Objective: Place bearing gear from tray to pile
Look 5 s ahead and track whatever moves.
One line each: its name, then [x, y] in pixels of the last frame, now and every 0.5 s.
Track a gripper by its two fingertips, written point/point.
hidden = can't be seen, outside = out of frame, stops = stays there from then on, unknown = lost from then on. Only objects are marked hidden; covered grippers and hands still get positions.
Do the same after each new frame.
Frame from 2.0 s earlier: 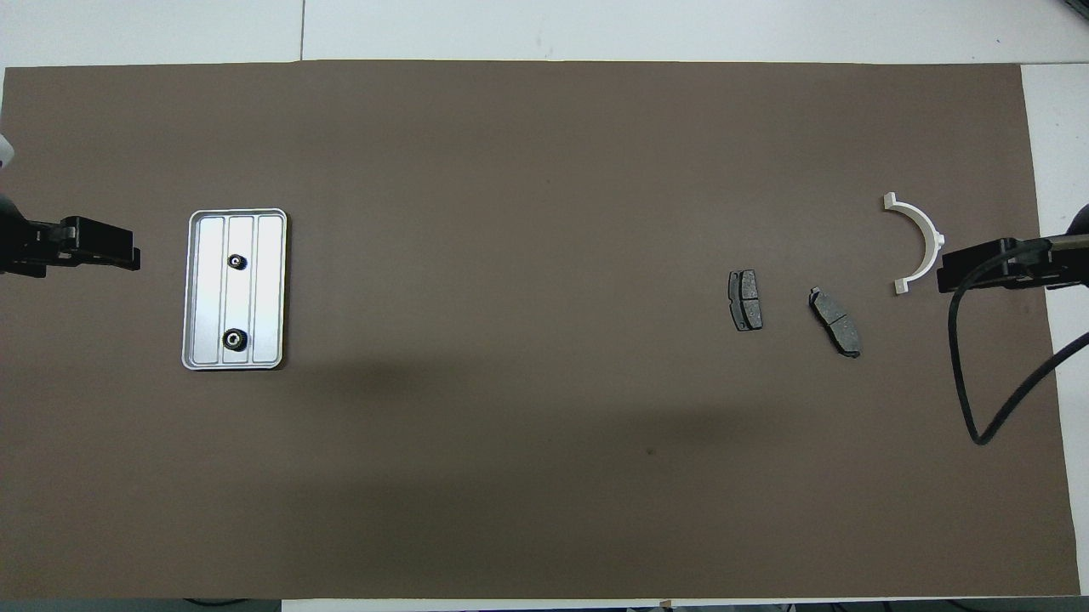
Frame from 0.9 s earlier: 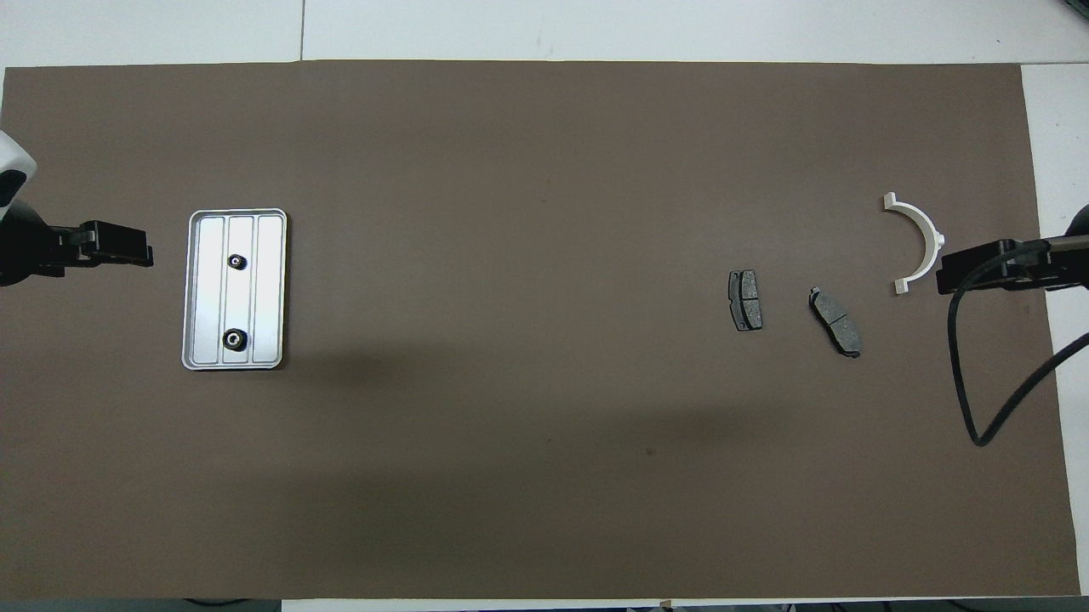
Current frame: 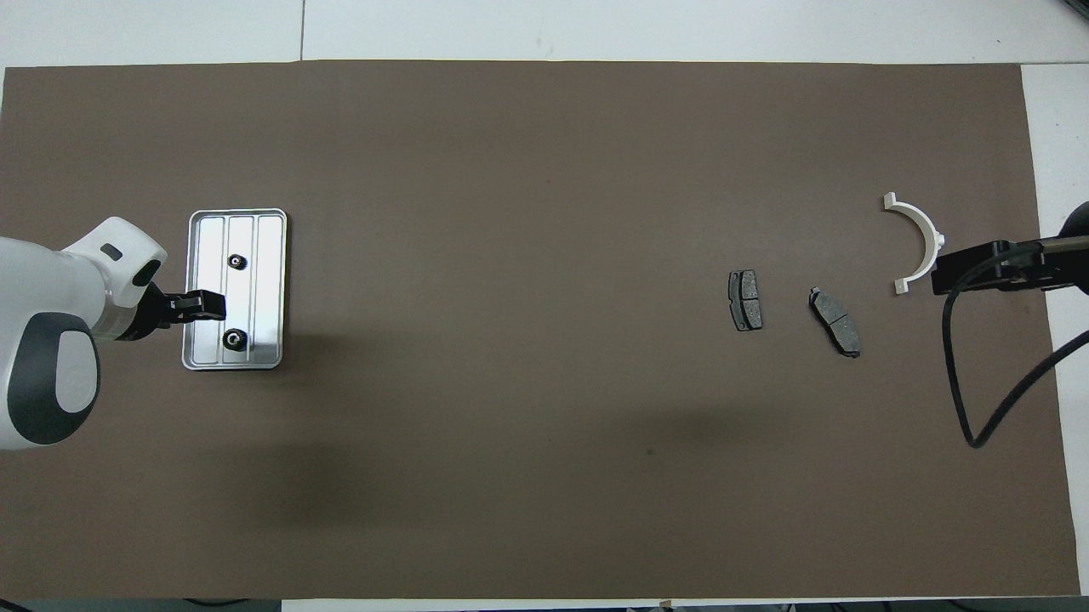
larger black bearing gear: [235, 338] [235, 338] [235, 338] [235, 338] [235, 338] [234, 326] [300, 294] [408, 275] hidden hidden [480, 296]
robot's left gripper: [218, 309]/[166, 318] [241, 318]/[198, 325] [245, 324]/[208, 330] [249, 333]/[212, 339] [250, 339]/[218, 344] [241, 322]/[219, 326] [350, 270]/[328, 279] [488, 297]/[467, 306] [492, 286]/[473, 295] [492, 293]/[472, 302] [475, 252]/[421, 280]
robot's right gripper: [1041, 278]/[939, 282] [1039, 278]/[938, 282] [1038, 278]/[937, 282] [1034, 278]/[933, 283] [1005, 286]/[906, 293] [958, 311]/[862, 303] [858, 314]/[773, 296] [850, 319]/[767, 301] [851, 320]/[768, 302] [851, 320]/[768, 302] [804, 330]/[724, 302]

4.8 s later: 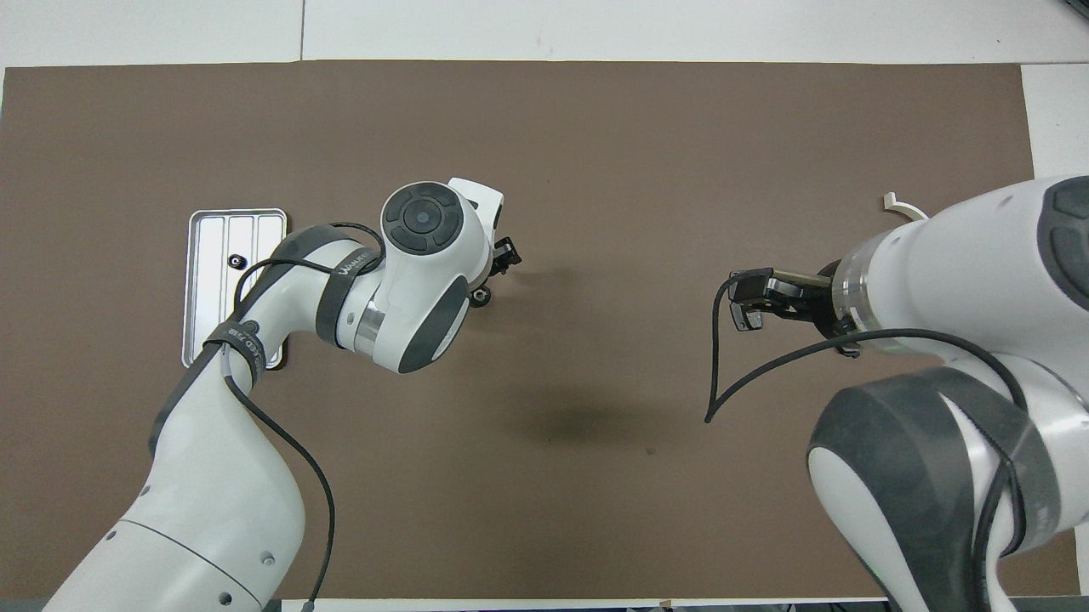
smaller black bearing gear: [237, 262] hidden [237, 262] [237, 262] [237, 262] [237, 262] [237, 262] [237, 262] [234, 260] [212, 253] [194, 249]
robot's left gripper: [498, 268]/[450, 291] [380, 238]/[320, 264] [265, 247]/[205, 258] [254, 254]/[209, 260] [247, 250]/[209, 255] [250, 254]/[218, 258] [251, 259]/[220, 263] [249, 259]/[224, 263] [243, 260]/[228, 262] [214, 255]/[198, 257] [198, 257]/[182, 260]
robot's right gripper: [835, 325]/[754, 302] [713, 338]/[643, 301] [574, 324]/[518, 284] [527, 299]/[478, 262] [509, 311]/[460, 278] [508, 317]/[459, 286] [504, 325]/[457, 295] [504, 316]/[461, 288] [500, 308]/[463, 284] [495, 299]/[466, 280] [486, 292]/[466, 280]

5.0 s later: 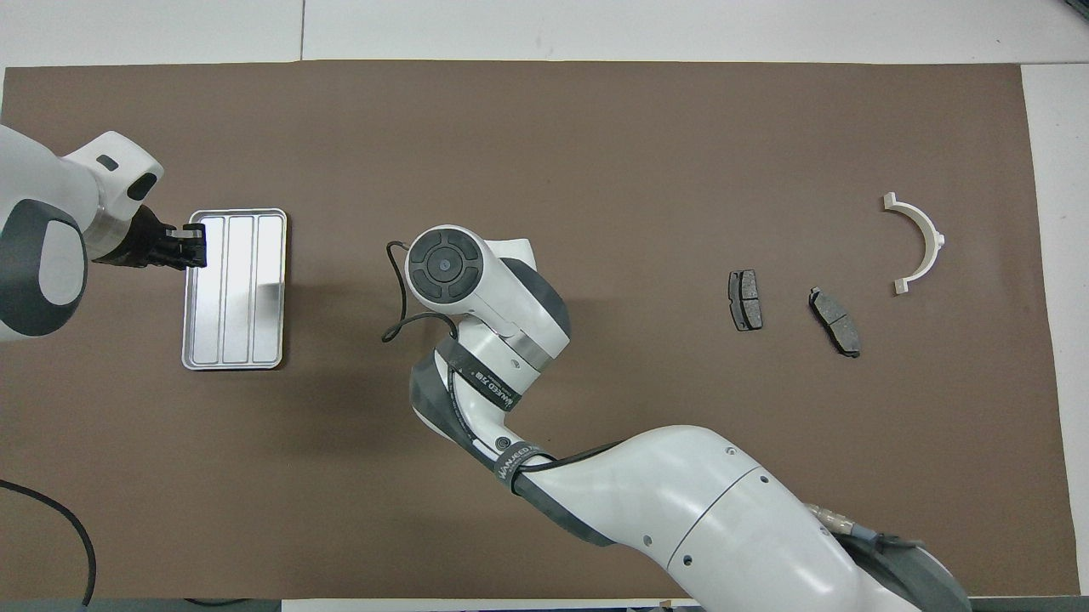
smaller black bearing gear: [194, 250] [199, 241] hidden hidden hidden hidden hidden [492, 274] stops
robot's left gripper: [198, 257]/[181, 260] [206, 249]/[189, 253] [339, 241]/[322, 246] [492, 255]/[477, 260] [498, 265]/[485, 271] [498, 269]/[485, 274] [501, 267]/[484, 274] [495, 235]/[442, 262] [336, 190]/[271, 230] [149, 239]/[60, 275] [114, 266]/[24, 293]
robot's right gripper: [486, 293]/[466, 280] [511, 289]/[493, 277] [584, 255]/[560, 244] [795, 201]/[764, 199] [849, 183]/[822, 185] [810, 201]/[787, 203] [810, 203]/[789, 204] [811, 204]/[784, 206] [813, 221]/[746, 219] [681, 273]/[613, 248] [579, 289]/[519, 257]

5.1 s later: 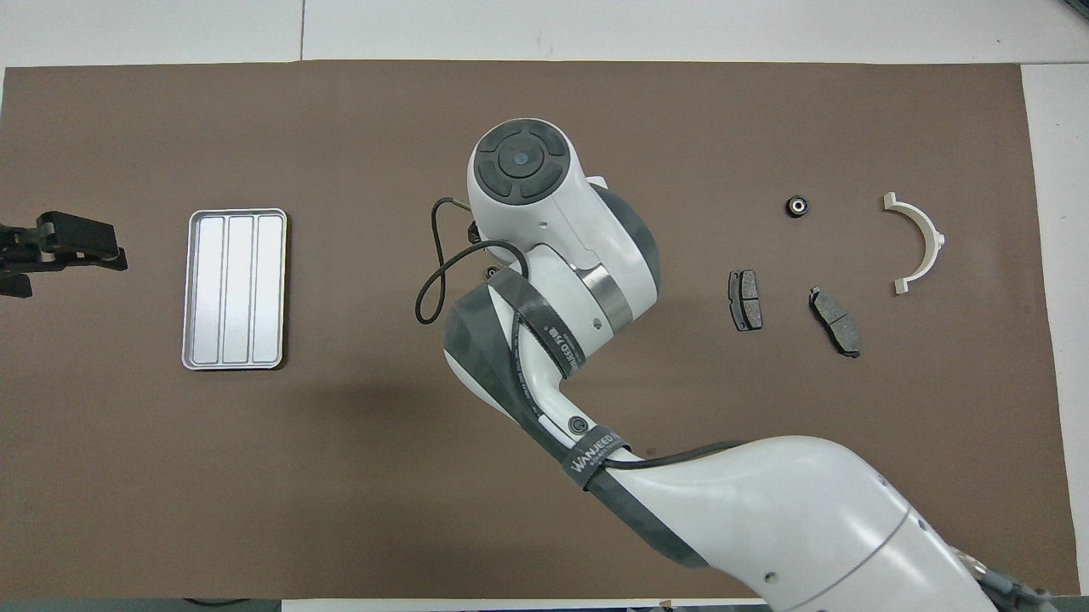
robot's left gripper: [114, 259]/[25, 285] [126, 240]/[40, 266] [127, 247]/[40, 273] [121, 248]/[34, 272] [127, 249]/[40, 270] stops
robot's right gripper: [562, 287]/[505, 255] [532, 285]/[480, 256] [524, 292]/[473, 265] [524, 293]/[479, 268] [511, 284]/[482, 267] [500, 275]/[485, 266] [507, 276]/[495, 269] [636, 209]/[619, 205] [805, 162]/[787, 163] [843, 174]/[828, 177] [839, 175]/[825, 178]

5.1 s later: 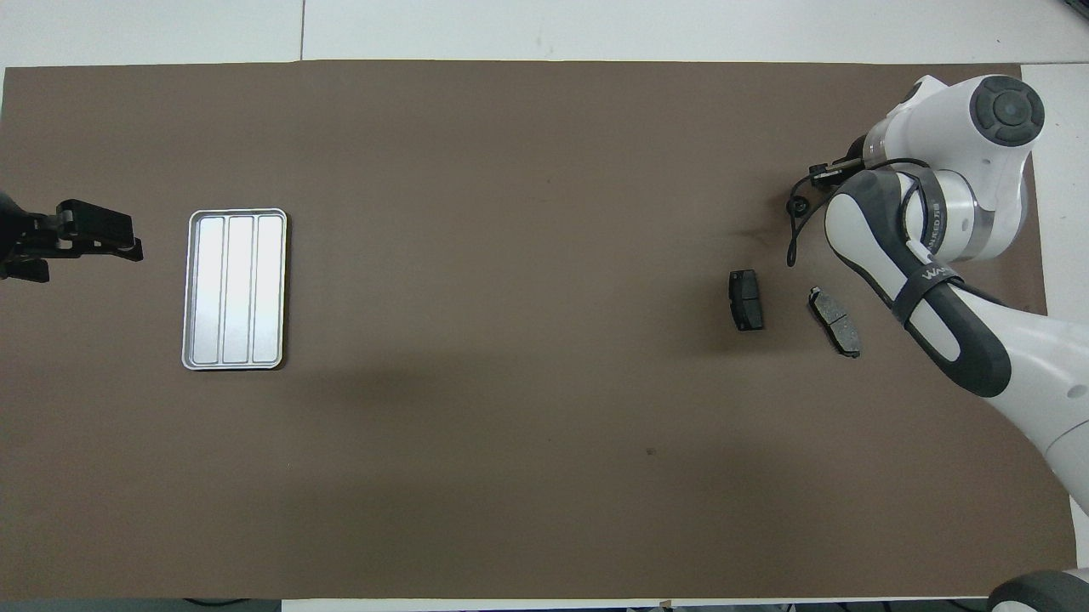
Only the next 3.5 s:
robot's right gripper: [836, 176]/[821, 179] [839, 175]/[818, 179] [880, 168]/[820, 180] [956, 177]/[879, 192] [1006, 207]/[915, 227] [1051, 240]/[953, 258] [1050, 260]/[953, 273] [1051, 270]/[954, 281]

